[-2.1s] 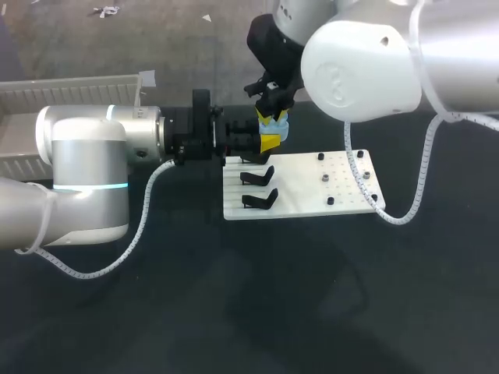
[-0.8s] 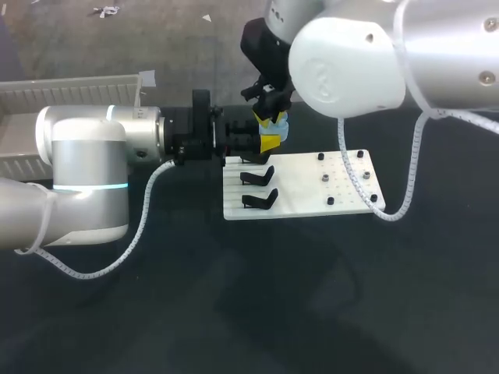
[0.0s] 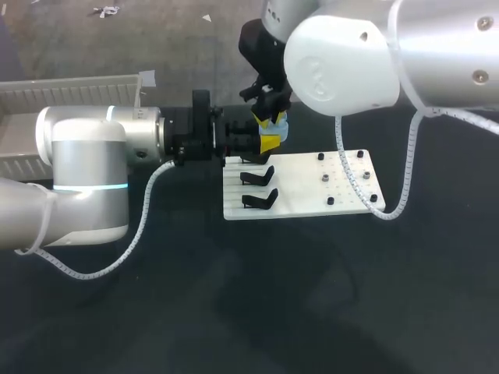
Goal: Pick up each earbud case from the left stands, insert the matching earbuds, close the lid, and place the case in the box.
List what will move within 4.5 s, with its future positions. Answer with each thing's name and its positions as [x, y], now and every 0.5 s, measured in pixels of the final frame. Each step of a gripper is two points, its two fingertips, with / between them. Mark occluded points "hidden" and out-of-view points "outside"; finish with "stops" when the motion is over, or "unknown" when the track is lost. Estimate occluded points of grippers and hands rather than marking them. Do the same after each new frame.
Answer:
light blue earbud case: [273, 127] [273, 127] [273, 126] [273, 126] [274, 126] [270, 124] [235, 101] [165, 79] [104, 93] [114, 133]
robot's left gripper: [278, 130]/[279, 139] [278, 130]/[279, 138] [278, 130]/[280, 138] [278, 130]/[280, 138] [278, 130]/[280, 138] [278, 130]/[280, 138] [244, 99]/[246, 108] [155, 68]/[159, 76] [107, 95]/[112, 101] [106, 108]/[117, 119]
robot's right gripper: [265, 124]/[272, 121] [262, 125]/[273, 119] [261, 119]/[273, 113] [267, 96]/[280, 92] [271, 109]/[284, 106] [272, 115]/[285, 112] [283, 94]/[323, 99] [286, 116]/[332, 128] [280, 125]/[327, 139] [276, 120]/[322, 130]

